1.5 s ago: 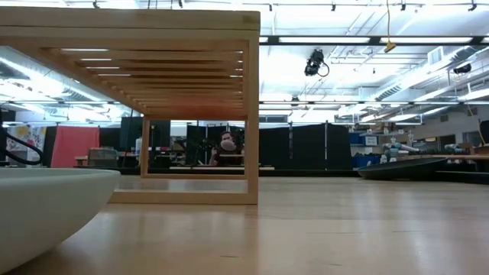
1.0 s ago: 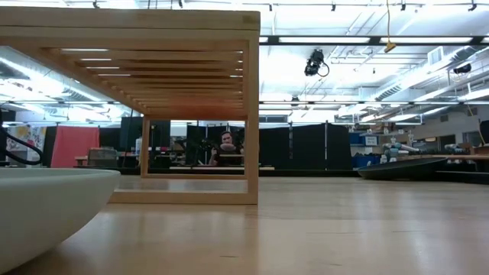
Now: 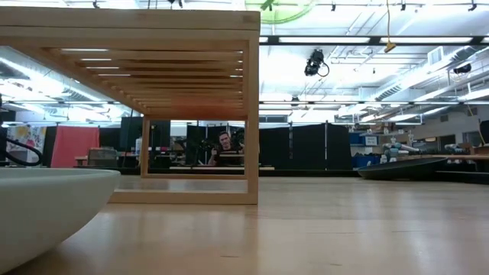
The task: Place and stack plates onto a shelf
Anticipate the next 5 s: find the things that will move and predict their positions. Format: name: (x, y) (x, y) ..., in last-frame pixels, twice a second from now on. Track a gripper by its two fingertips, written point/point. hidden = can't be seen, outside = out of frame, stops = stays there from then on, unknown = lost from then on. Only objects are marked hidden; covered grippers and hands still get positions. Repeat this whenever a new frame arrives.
translucent green plate: (279, 3) (277, 7) (275, 11) (274, 15) (275, 13) (276, 11) (277, 11) (274, 8) (254, 5) (235, 4) hidden
robot's left gripper: outside (230, 12)/(230, 12) (232, 19)/(232, 19) (234, 15)/(234, 15) (235, 9)/(236, 9) (236, 7)/(237, 7) (237, 7)/(238, 7) (233, 11)/(239, 9) outside outside outside
robot's right gripper: outside outside outside outside outside outside outside outside outside (251, 5)/(251, 5) (225, 55)/(225, 55)

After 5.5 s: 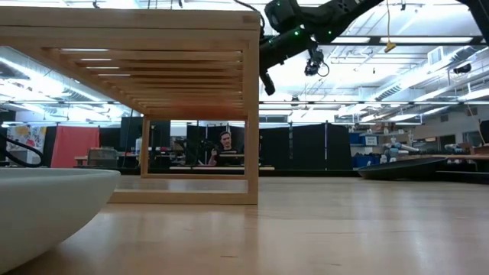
robot's right gripper: (225, 74)/(225, 74) (228, 80)/(228, 81) (227, 79)/(229, 81) (225, 77)/(231, 84) (223, 76)/(232, 89) (221, 73)/(231, 86) (221, 50)/(227, 66) outside/(246, 18) outside outside outside

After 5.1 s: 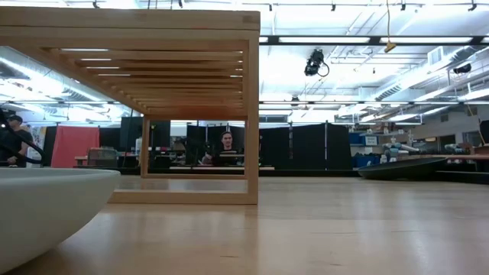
white deep plate: (41, 210) (41, 210) (41, 210) (41, 210) (41, 210) (44, 211) (52, 213) (57, 215) stops

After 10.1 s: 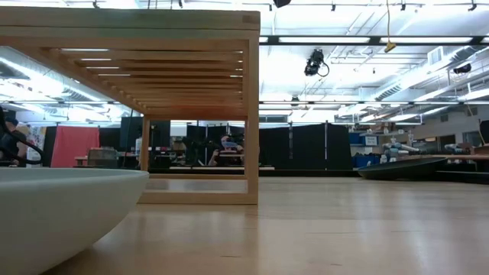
robot's right gripper: outside outside outside outside outside outside/(218, 0) (240, 47)/(241, 48) (233, 73)/(234, 73) (227, 78)/(228, 79) stops

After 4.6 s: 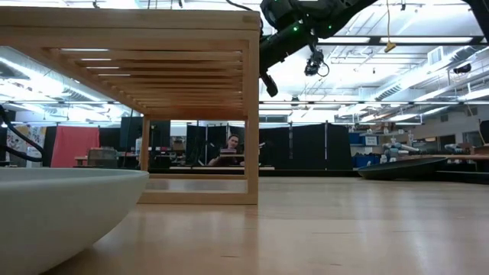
robot's right gripper: (226, 78)/(226, 79) (225, 77)/(226, 79) (224, 76)/(228, 81) (223, 74)/(232, 85) (221, 72)/(234, 87) (229, 23)/(234, 45) (309, 37)/(316, 51) (343, 60)/(351, 64) (354, 86)/(363, 86) (378, 132)/(387, 130) (388, 160)/(398, 155)

